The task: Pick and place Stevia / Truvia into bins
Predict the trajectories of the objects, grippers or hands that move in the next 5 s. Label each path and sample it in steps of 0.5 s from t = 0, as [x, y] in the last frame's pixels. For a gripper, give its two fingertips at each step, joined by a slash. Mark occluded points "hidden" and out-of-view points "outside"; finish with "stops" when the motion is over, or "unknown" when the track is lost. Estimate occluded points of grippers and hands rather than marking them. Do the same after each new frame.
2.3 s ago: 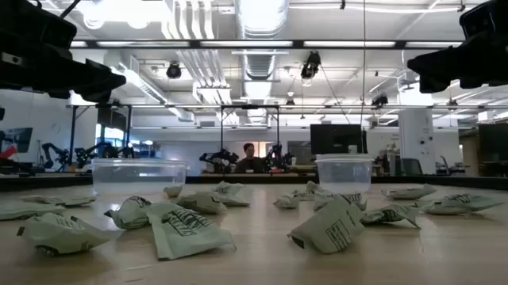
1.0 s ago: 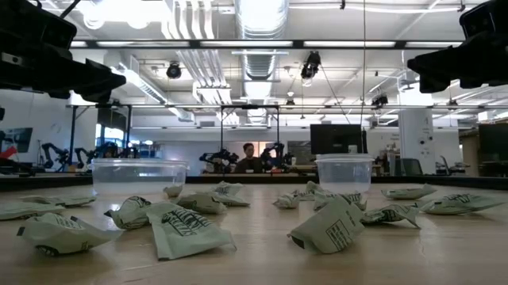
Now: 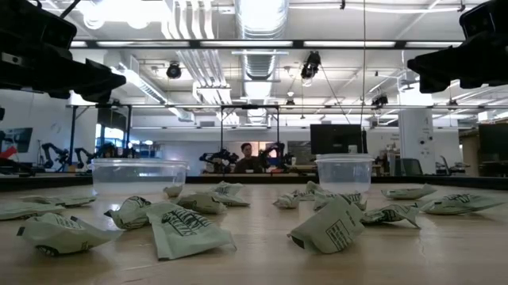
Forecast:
robot's left gripper: [122, 93]/[110, 91] [122, 93]/[110, 91] [122, 93]/[110, 91] [122, 92]/[110, 90] [128, 29]/[120, 21] [126, 10]/outside [143, 43]/[137, 34] [131, 14]/[116, 1] outside [175, 64]/[163, 59] [124, 112]/[116, 112]
robot's right gripper: [413, 65]/[408, 67] [413, 65]/[408, 67] [414, 62]/[408, 64] [413, 52]/[408, 55] [413, 44]/[408, 46] [418, 7]/[414, 11] [411, 34]/[406, 37] [430, 26]/[421, 30] [427, 27]/[417, 30] [424, 31]/[415, 34] [424, 32]/[415, 35]

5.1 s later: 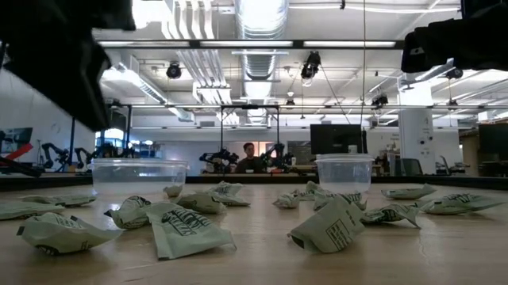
green sweetener packet: [59, 201] [59, 201] [59, 201] [60, 200] [60, 199] [75, 188] [111, 158] [147, 128] [151, 119] [135, 124] [126, 134]
robot's left gripper: [105, 129]/[100, 131] [74, 159]/[67, 163] [73, 182]/[67, 186] [76, 187]/[68, 191] [67, 203]/[56, 208] [65, 203]/[60, 206] [80, 192]/[80, 192] [150, 134]/[150, 134] [172, 111]/[172, 111] [135, 127]/[135, 127] [136, 128]/[136, 128]

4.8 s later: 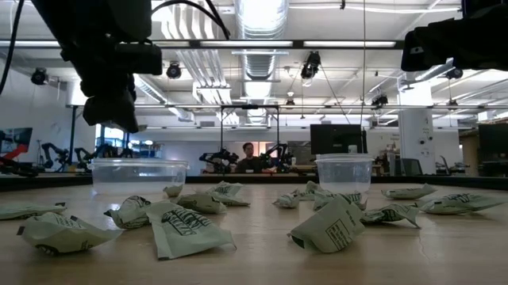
green sweetener packet: [125, 127] [127, 153] [129, 186] stops
green sweetener packet: [409, 192] [409, 192] [409, 192] [409, 192] [409, 192] [408, 191] [407, 189] [403, 183] [372, 150] [347, 130] [345, 160]
robot's left gripper: [135, 127]/[135, 127] [134, 133]/[135, 137] [159, 129]/[159, 134] [186, 125]/[183, 128] [182, 123]/[177, 126] stops
robot's right gripper: [424, 32]/[414, 34] [424, 32]/[414, 34] [424, 32]/[414, 34] [409, 81]/[401, 83] [397, 159]/[390, 159] [403, 186]/[397, 185] [406, 195]/[401, 194] [396, 185]/[396, 185] [357, 143]/[357, 143] [340, 125]/[340, 125] [341, 142]/[341, 142]

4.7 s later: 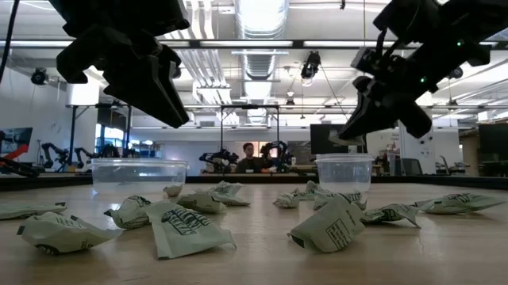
green sweetener packet: [346, 139] [344, 174] [343, 185] stops
green sweetener packet: [228, 190] [228, 190] [228, 190] [228, 190] [226, 191] [223, 192] [221, 191] [230, 155] [172, 132] [141, 140] [137, 171]
robot's left gripper: [184, 120]/[180, 123] [185, 120]/[181, 123] [188, 118]/[184, 121] [214, 151]/[209, 158] [229, 183]/[224, 189] [225, 189]/[219, 192] [218, 192]/[218, 192] [232, 154]/[232, 154] [171, 117]/[171, 117] [142, 134]/[142, 134] [138, 134]/[137, 139]
robot's right gripper: [341, 138]/[341, 138] [341, 141]/[341, 141] [342, 140]/[340, 134] [348, 116]/[342, 112] [352, 109]/[345, 106] [352, 109]/[346, 106] [351, 109]/[346, 107] [352, 111]/[348, 109] [354, 113]/[350, 111] stops

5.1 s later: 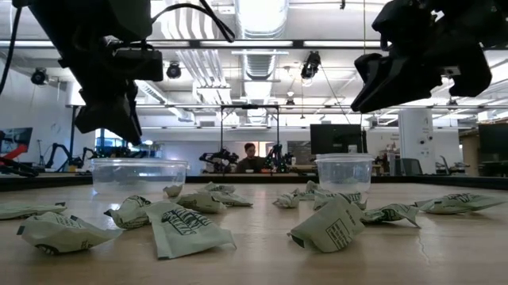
green sweetener packet: [459, 204] [459, 204] [459, 204] [459, 204] [455, 204] [446, 203] [444, 200] [362, 104] [340, 117] [342, 142] [343, 176]
robot's right gripper: [360, 111]/[354, 110] [373, 126]/[365, 126] [454, 146]/[439, 149] [480, 136]/[462, 138] [462, 189]/[443, 186] [472, 206]/[438, 199] [449, 200]/[449, 200] [365, 105]/[365, 105] [340, 120]/[340, 120] [345, 142]/[345, 142] [343, 142]/[342, 138]

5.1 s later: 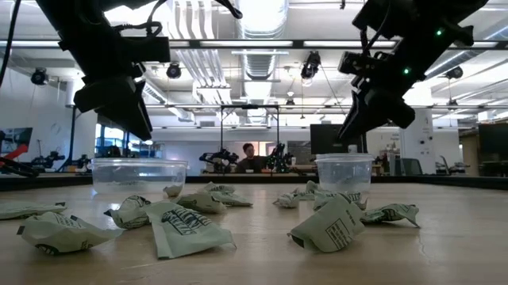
green sweetener packet: [24, 211] [24, 211] [24, 211] [24, 211] [24, 211] [24, 211] [23, 209] [32, 200] [90, 166] [137, 139] [136, 142]
robot's left gripper: [149, 129]/[148, 135] [147, 129]/[144, 134] [86, 132]/[76, 132] [8, 143]/outside outside outside outside outside [109, 147]/[109, 147] [120, 136]/[120, 136] [122, 137]/[122, 137]
robot's right gripper: [343, 138]/[341, 134] [345, 117]/[343, 114] [346, 115]/[344, 113] [346, 115]/[344, 113] [348, 116]/[345, 114] stops

